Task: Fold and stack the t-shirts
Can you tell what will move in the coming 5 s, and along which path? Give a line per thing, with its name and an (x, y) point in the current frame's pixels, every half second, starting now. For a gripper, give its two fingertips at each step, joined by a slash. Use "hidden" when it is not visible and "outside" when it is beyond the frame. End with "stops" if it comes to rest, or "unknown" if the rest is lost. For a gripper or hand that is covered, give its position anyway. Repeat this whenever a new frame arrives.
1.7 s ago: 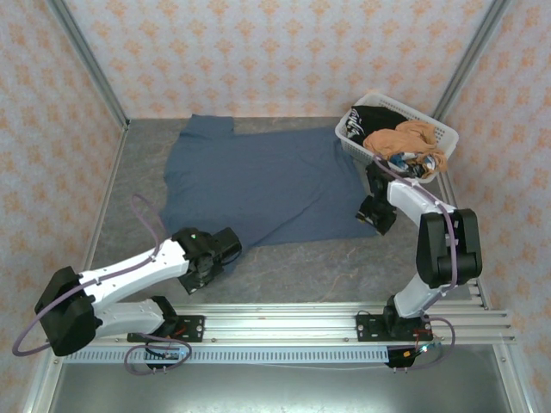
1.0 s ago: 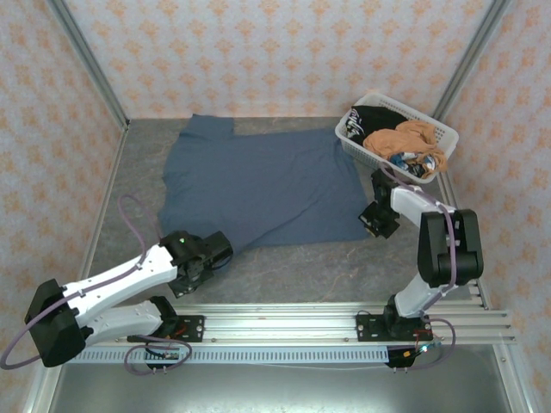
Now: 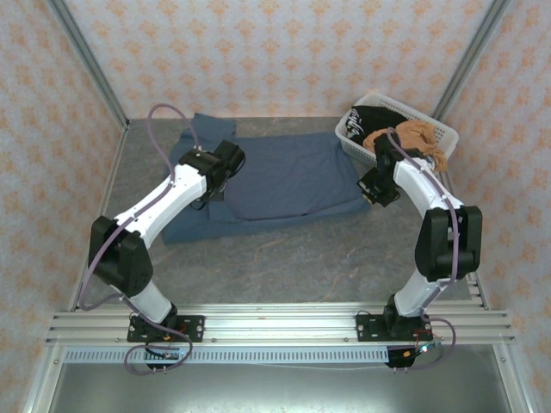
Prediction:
blue t-shirt: (257, 181) (257, 178) (257, 176) (256, 176) (256, 176) (254, 182) (249, 196) (246, 204) stops
robot's left gripper: (195, 192)/(195, 192) (194, 170)/(194, 170) (190, 167)/(190, 167) (187, 167)/(188, 167) (166, 191)/(178, 187) (186, 218)/(189, 216) (161, 249)/(169, 242) (191, 227)/(203, 212) (208, 213)/(218, 202) (228, 193)/(228, 193) (208, 198)/(222, 192)
robot's right gripper: (369, 198)/(369, 198) (365, 188)/(365, 188) (363, 182)/(363, 182) (359, 176)/(362, 179) (361, 183)/(370, 190) (349, 200)/(352, 202) (341, 240)/(350, 244) (327, 215)/(343, 223) stops

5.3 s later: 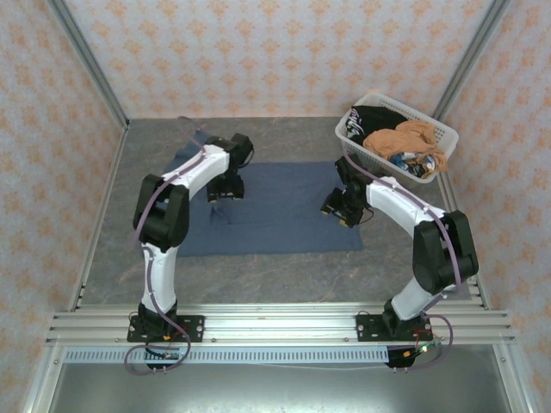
blue t-shirt: (246, 204) (246, 204) (246, 204) (246, 204) (246, 204) (243, 212) (238, 227) (238, 234) stops
robot's left gripper: (215, 199)/(231, 198) (216, 203)/(222, 205) (220, 196)/(220, 196) (225, 192)/(237, 192) (180, 218)/(188, 214) (174, 244)/(179, 239) (165, 260)/(170, 255) (164, 266)/(169, 260) (167, 175)/(180, 164) (181, 149)/(193, 141) (185, 156)/(196, 149)
robot's right gripper: (327, 213)/(341, 221) (327, 212)/(341, 220) (327, 212)/(341, 220) (327, 212)/(341, 220) (340, 220)/(348, 225) (338, 229)/(346, 233) (334, 250)/(343, 254) (336, 258)/(346, 262) (315, 182)/(332, 189) (314, 163)/(330, 171) (317, 170)/(332, 177)

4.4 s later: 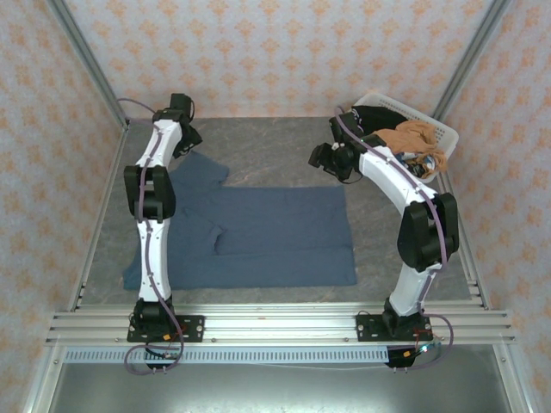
blue t-shirt: (238, 234) (238, 234) (238, 234) (238, 234) (238, 234) (245, 229) (253, 224) (254, 233) (255, 242) stops
robot's left gripper: (178, 152)/(191, 144) (184, 156)/(196, 149) (189, 157)/(194, 153) (193, 156)/(193, 156) (191, 155)/(191, 155) (197, 157)/(197, 157) (207, 143)/(207, 143) (188, 170)/(188, 170) (170, 211)/(170, 211) (166, 234)/(166, 234) (163, 244)/(163, 244)
robot's right gripper: (314, 163)/(330, 170) (316, 170)/(331, 177) (318, 169)/(333, 177) (335, 176)/(346, 183) (338, 184)/(345, 188) (346, 184)/(346, 184) (357, 173)/(357, 173) (359, 179)/(359, 179) (367, 205)/(367, 205) (366, 221)/(366, 221) (367, 230)/(375, 234)

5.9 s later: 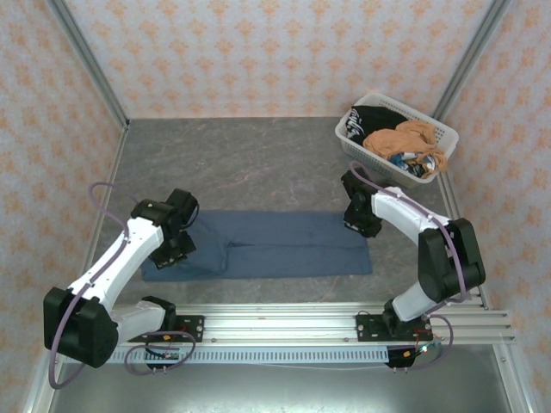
blue t-shirt: (256, 244) (256, 244) (256, 244) (256, 244) (256, 244) (256, 244) (256, 244) (256, 244) (258, 243) (278, 215) (288, 203)
robot's left gripper: (175, 260)/(175, 260) (177, 268)/(177, 268) (174, 246)/(174, 246) (195, 237)/(195, 237) (178, 234)/(178, 234) (158, 245)/(158, 245) (160, 243)/(160, 243) (152, 245)/(160, 237) (196, 253)/(200, 247) (219, 191)/(223, 188) (257, 147)/(262, 143)
robot's right gripper: (356, 228)/(363, 231) (353, 229)/(360, 233) (351, 232)/(358, 235) (352, 227)/(359, 230) (351, 228)/(357, 231) (351, 230)/(357, 233) (351, 230)/(357, 233) (352, 231)/(359, 234) (348, 228)/(355, 230) (351, 234)/(357, 236) (314, 257)/(320, 262)

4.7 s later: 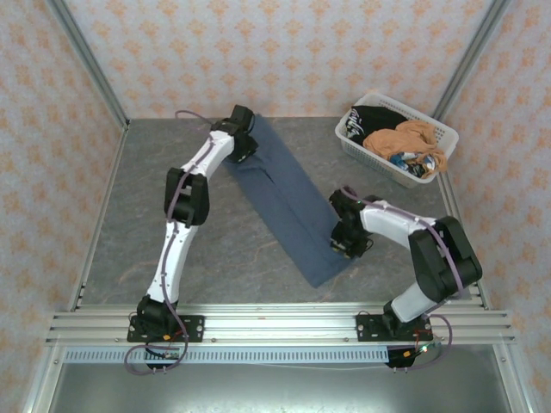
blue t-shirt: (289, 204) (287, 202) (285, 199) (284, 198) (284, 198) (282, 200) (273, 208) (271, 197) (271, 179) stops
robot's left gripper: (243, 157)/(247, 154) (255, 142)/(262, 135) (251, 196)/(265, 188) (257, 285)/(275, 275) (275, 278)/(275, 278) (270, 278)/(270, 278) (241, 295)/(241, 295) (244, 256)/(244, 256) (238, 209)/(238, 209) (240, 188)/(240, 188) (234, 177)/(245, 167)
robot's right gripper: (339, 250)/(346, 254) (306, 253)/(312, 259) (329, 221)/(342, 229) (329, 246)/(344, 252) (328, 261)/(343, 266) (323, 267)/(330, 270) (310, 285)/(310, 285) (308, 252)/(308, 252) (303, 200)/(303, 200) (300, 182)/(300, 182) (301, 166)/(312, 172)

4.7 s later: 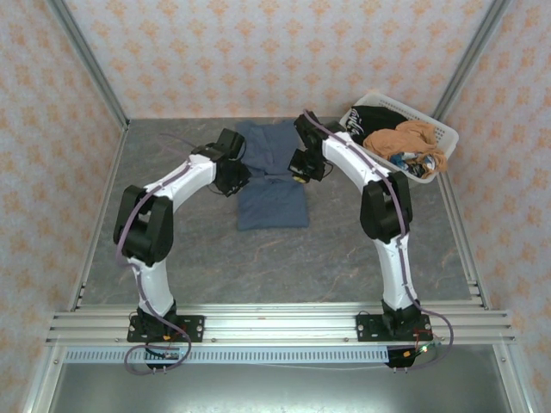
blue t-shirt: (271, 176) (271, 176) (271, 176) (271, 174) (270, 172) (273, 204) (274, 215) (273, 213) (274, 211) stops
robot's left gripper: (241, 185)/(242, 184) (230, 183)/(239, 174) (233, 236)/(242, 225) (240, 231)/(243, 227) (242, 209)/(242, 209) (240, 240)/(240, 240) (238, 241)/(238, 241) (234, 210)/(234, 210) (234, 179)/(241, 172) (244, 216)/(254, 204) (278, 245)/(283, 227)
robot's right gripper: (298, 179)/(299, 179) (303, 175)/(315, 182) (304, 218)/(317, 226) (301, 221)/(308, 226) (303, 213)/(303, 213) (307, 247)/(307, 247) (314, 243)/(314, 243) (309, 204)/(309, 204) (296, 168)/(304, 175) (313, 186)/(326, 197) (319, 211)/(330, 223)

